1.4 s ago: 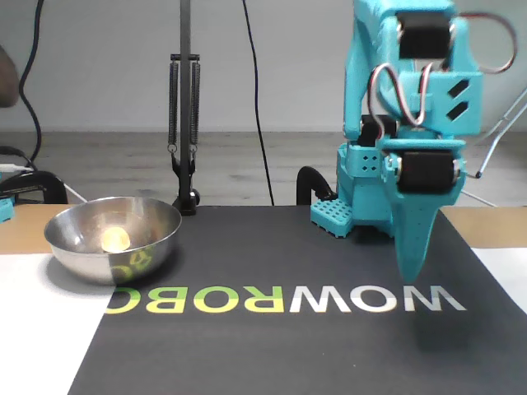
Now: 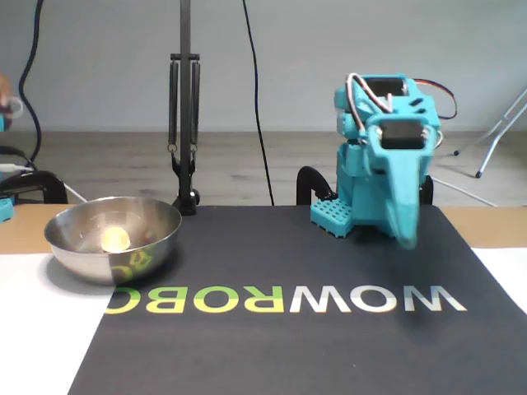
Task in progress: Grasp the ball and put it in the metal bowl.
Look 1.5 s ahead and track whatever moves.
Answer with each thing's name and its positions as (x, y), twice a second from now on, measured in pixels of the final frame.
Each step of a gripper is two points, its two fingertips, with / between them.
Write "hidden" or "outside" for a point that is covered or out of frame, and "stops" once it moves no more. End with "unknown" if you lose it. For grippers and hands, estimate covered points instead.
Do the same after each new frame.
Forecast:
gripper: (407, 243)/(407, 243) (390, 257)/(391, 257) stops

